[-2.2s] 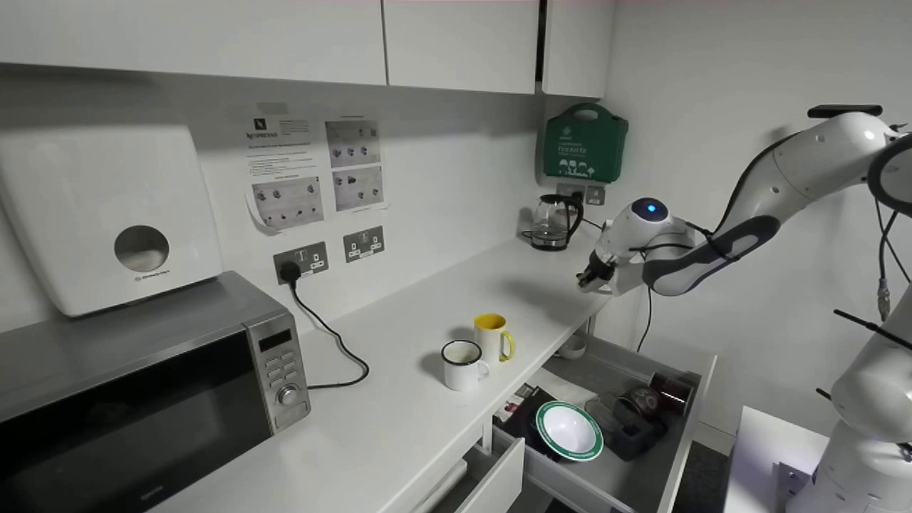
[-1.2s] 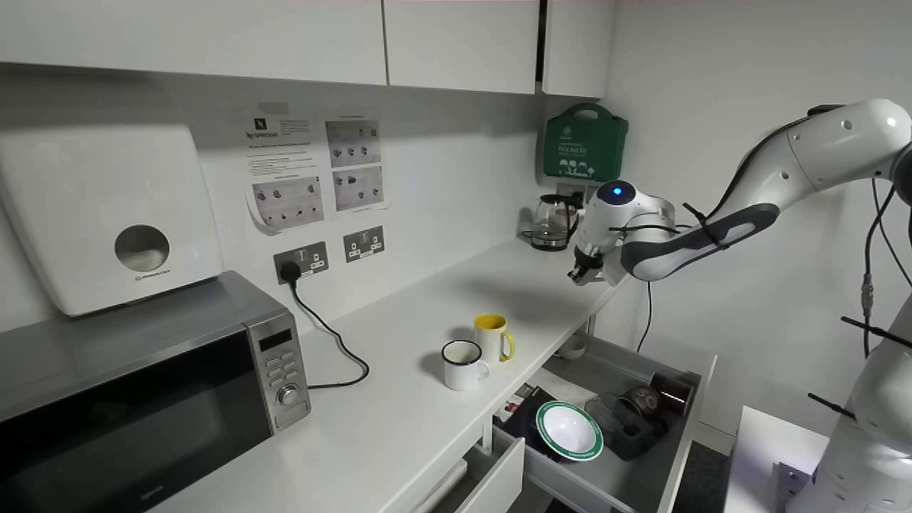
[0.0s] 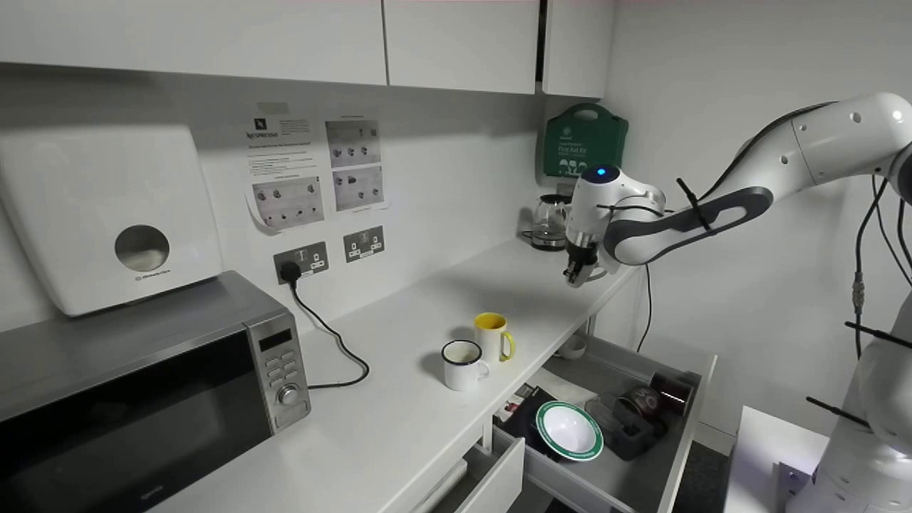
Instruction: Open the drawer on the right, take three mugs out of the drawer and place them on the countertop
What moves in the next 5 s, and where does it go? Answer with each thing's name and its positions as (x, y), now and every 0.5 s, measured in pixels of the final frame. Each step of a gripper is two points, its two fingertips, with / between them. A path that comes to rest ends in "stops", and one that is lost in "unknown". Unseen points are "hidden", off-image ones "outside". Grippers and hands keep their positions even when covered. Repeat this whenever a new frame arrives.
plain white mug: (581, 275) (572, 277) (563, 278) (555, 279) (545, 283) (539, 287) (537, 290) (535, 293) (532, 298) (530, 303) (528, 308)
gripper: (572, 279)/(571, 281) (561, 283)/(560, 285) (553, 285)/(551, 287) (546, 286)/(545, 288) (538, 291)/(537, 293) (531, 295)/(530, 297) (530, 297)/(529, 299) (530, 303)/(529, 304) (527, 306)/(526, 307) (525, 311)/(524, 312) (525, 316)/(524, 318)

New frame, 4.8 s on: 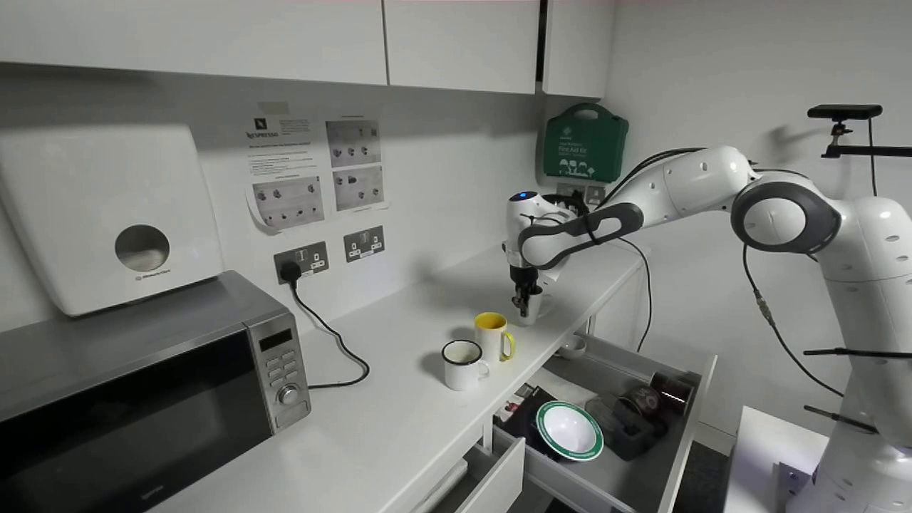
gripper: (525, 315)/(524, 316) (525, 318)/(524, 320) (525, 318)/(523, 320) (526, 311)/(521, 319) (529, 299)/(518, 315) (536, 280)/(523, 295) (555, 257)/(540, 270) (575, 263)/(556, 274) (592, 279)/(571, 288) (610, 296)/(591, 306) (602, 305)/(588, 318)

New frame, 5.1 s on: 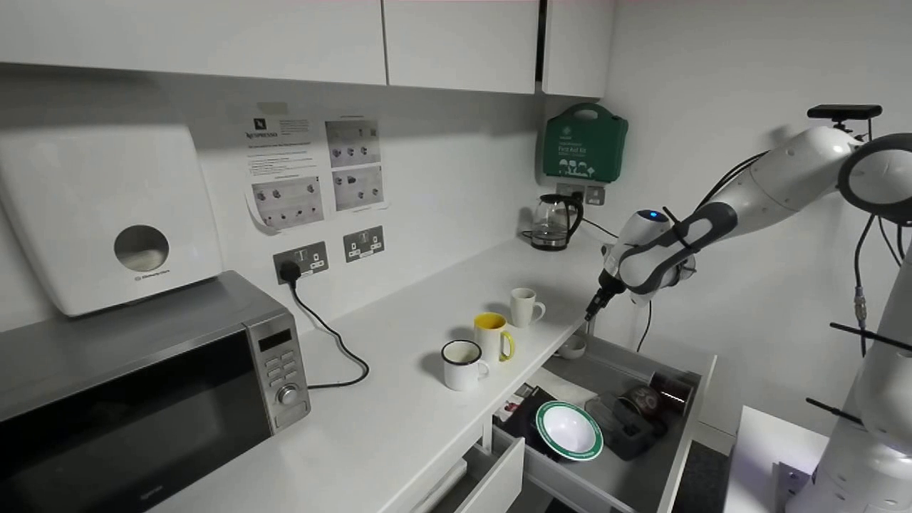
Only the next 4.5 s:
gripper: (600, 306)/(587, 320) (601, 311)/(592, 326) (608, 314)/(598, 329) (611, 317)/(599, 331) (611, 317)/(599, 332) (611, 317)/(599, 332) (615, 325)/(603, 339) (624, 333)/(608, 344) (635, 335)/(617, 345) (637, 336)/(619, 346)

